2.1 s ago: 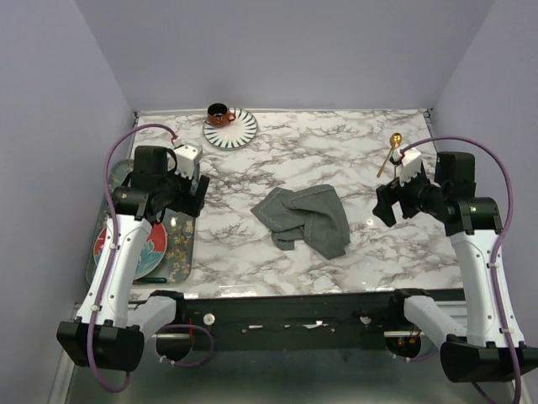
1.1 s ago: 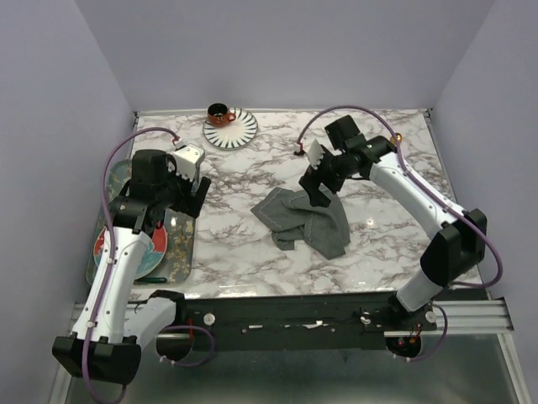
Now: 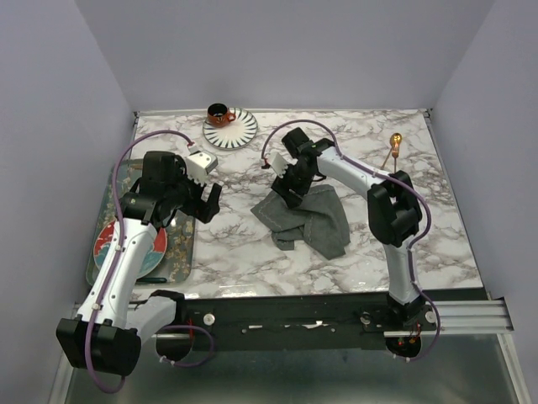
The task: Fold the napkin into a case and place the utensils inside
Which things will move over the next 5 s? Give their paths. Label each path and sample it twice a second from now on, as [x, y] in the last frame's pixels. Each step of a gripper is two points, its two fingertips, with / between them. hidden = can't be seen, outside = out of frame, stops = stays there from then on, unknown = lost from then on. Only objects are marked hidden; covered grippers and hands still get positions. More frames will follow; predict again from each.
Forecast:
dark gray cloth napkin: [306, 219] [306, 220] [313, 200] [342, 207] [347, 210] [348, 210] [349, 210] [350, 211] [334, 211] [321, 215] [309, 228]
robot's left gripper: [196, 193]/[219, 208] [196, 193]/[219, 208] [223, 190]/[240, 211] [278, 202]/[285, 226] [310, 216]/[315, 235] [324, 210]/[327, 221] [322, 218]/[325, 226] [325, 223]/[326, 225] [308, 192]/[308, 192] [244, 190]/[244, 190] [226, 212]/[226, 212]
robot's right gripper: [290, 207]/[296, 193] [299, 201]/[299, 201] [339, 150]/[339, 150] [355, 149]/[355, 149] [356, 154]/[356, 154] [358, 152]/[358, 152] [361, 153]/[361, 153] [363, 155]/[363, 155] [396, 155]/[396, 155] [353, 196]/[353, 196] [334, 238]/[343, 217]

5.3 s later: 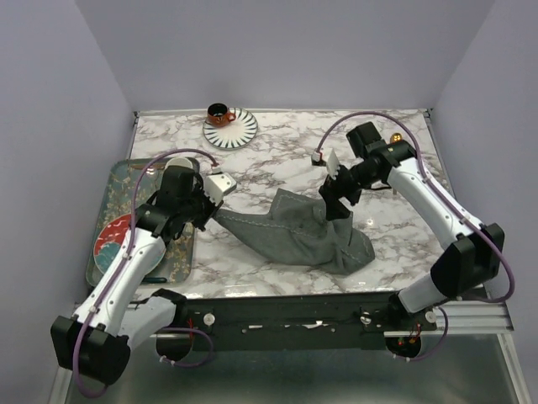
dark gray cloth napkin: [302, 236] [299, 237] [297, 233] [300, 209] [304, 186] [310, 189] [317, 200] [311, 219] [306, 230] [303, 234] [303, 234]
robot's left gripper: [215, 213]/[215, 213] [210, 217]/[210, 217] [212, 218]/[212, 218] [215, 216]/[215, 216] [214, 170]/[214, 170] [206, 111]/[206, 111] [183, 147]/[183, 147] [228, 127]/[228, 127] [216, 124]/[239, 134] [232, 196]/[237, 200] [241, 194]/[242, 195]
robot's right gripper: [327, 217]/[335, 199] [320, 204]/[323, 199] [306, 214]/[313, 209] [308, 221]/[309, 220] [339, 166]/[339, 166] [437, 107]/[437, 107] [459, 153]/[459, 153] [399, 134]/[399, 134] [376, 130]/[403, 124] [368, 202]/[378, 199] [360, 193]/[367, 191]

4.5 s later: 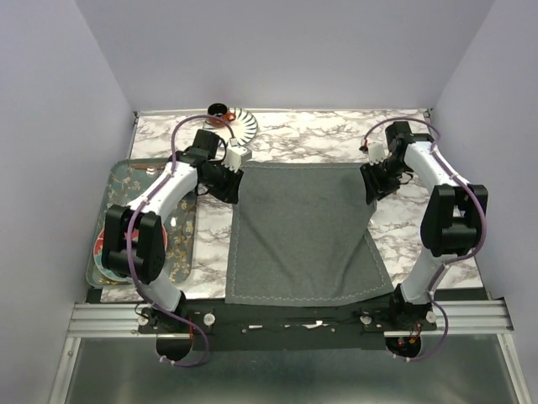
dark gray cloth napkin: [303, 234] [303, 234] [303, 232] [299, 229] [298, 228] [298, 228] [298, 228] [298, 228] [301, 233] [301, 244] [299, 244]
robot's left gripper: [233, 198]/[238, 201] [241, 194]/[242, 195] [235, 190]/[235, 190] [228, 172]/[238, 178] [225, 144]/[239, 148] [217, 155]/[226, 158] [218, 159]/[225, 161] [227, 161]/[227, 161] [258, 170]/[258, 170] [242, 221]/[242, 221] [241, 196]/[241, 196]
robot's right gripper: [368, 202]/[377, 199] [360, 193]/[366, 191] [350, 178]/[357, 176] [356, 157]/[368, 153] [354, 150]/[366, 146] [354, 154]/[366, 150] [354, 155]/[366, 152] [353, 156]/[366, 153] [364, 158]/[382, 154] [369, 174]/[384, 168] [366, 201]/[377, 200]

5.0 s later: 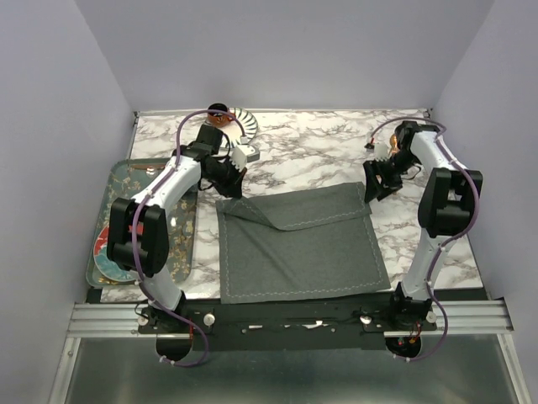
dark gray cloth napkin: [299, 244] [299, 244] [301, 241] [308, 225] [311, 204] [314, 217] [314, 219] [314, 221] stops
robot's left gripper: [241, 196]/[241, 196] [241, 197]/[241, 197] [241, 195]/[241, 195] [241, 150]/[241, 150] [233, 147]/[233, 147] [241, 208]/[241, 208] [244, 223]/[244, 223] [246, 236]/[246, 236] [246, 243]/[246, 243] [248, 252]/[248, 252] [248, 259]/[248, 259]
robot's right gripper: [366, 201]/[377, 200] [362, 205]/[374, 205] [366, 205]/[366, 205] [377, 152]/[377, 152] [381, 158]/[381, 158] [385, 204]/[385, 204] [389, 219]/[389, 219] [391, 231]/[391, 231] [396, 234]/[396, 234] [395, 236]/[395, 236] [395, 238]/[395, 238]

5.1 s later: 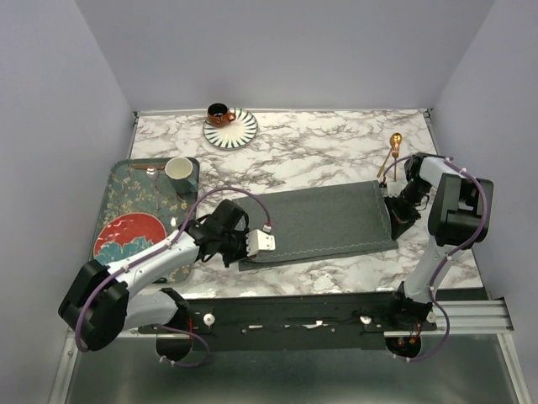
robot's left gripper: [247, 260]/[247, 260] [247, 261]/[247, 261] [247, 262]/[247, 262] [248, 267]/[248, 267] [247, 255]/[247, 266] [256, 238]/[257, 243] [253, 227]/[253, 231] [261, 197]/[265, 208] [265, 103]/[288, 125] [296, 177]/[310, 172] [298, 190]/[308, 180]
robot's right gripper: [395, 238]/[395, 238] [395, 239]/[395, 239] [395, 239]/[395, 239] [395, 239]/[395, 239] [390, 220]/[404, 218] [371, 201]/[380, 199] [372, 225]/[382, 223] [376, 222]/[389, 220] [372, 121]/[391, 110] [328, 169]/[333, 178] [315, 182]/[319, 196]

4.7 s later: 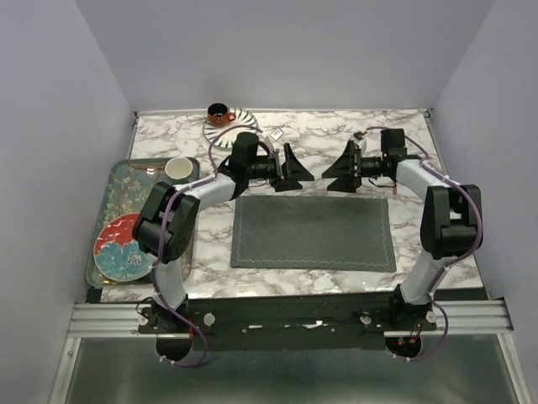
robot's left gripper: [302, 185]/[313, 176] [296, 192]/[306, 182] [284, 198]/[295, 189] [279, 198]/[290, 190] [278, 199]/[289, 191] [284, 196]/[295, 189] [324, 191]/[333, 185] [305, 202]/[315, 192] [299, 201]/[308, 191] stops
robot's right gripper: [323, 175]/[327, 188] [313, 185]/[317, 200] [312, 191]/[318, 206] [337, 186]/[342, 202] [357, 189]/[362, 206] [362, 189]/[367, 206] [362, 197]/[368, 202] [372, 200]/[375, 201] [374, 195]/[376, 195] [359, 196]/[361, 195] [370, 197]/[371, 196]

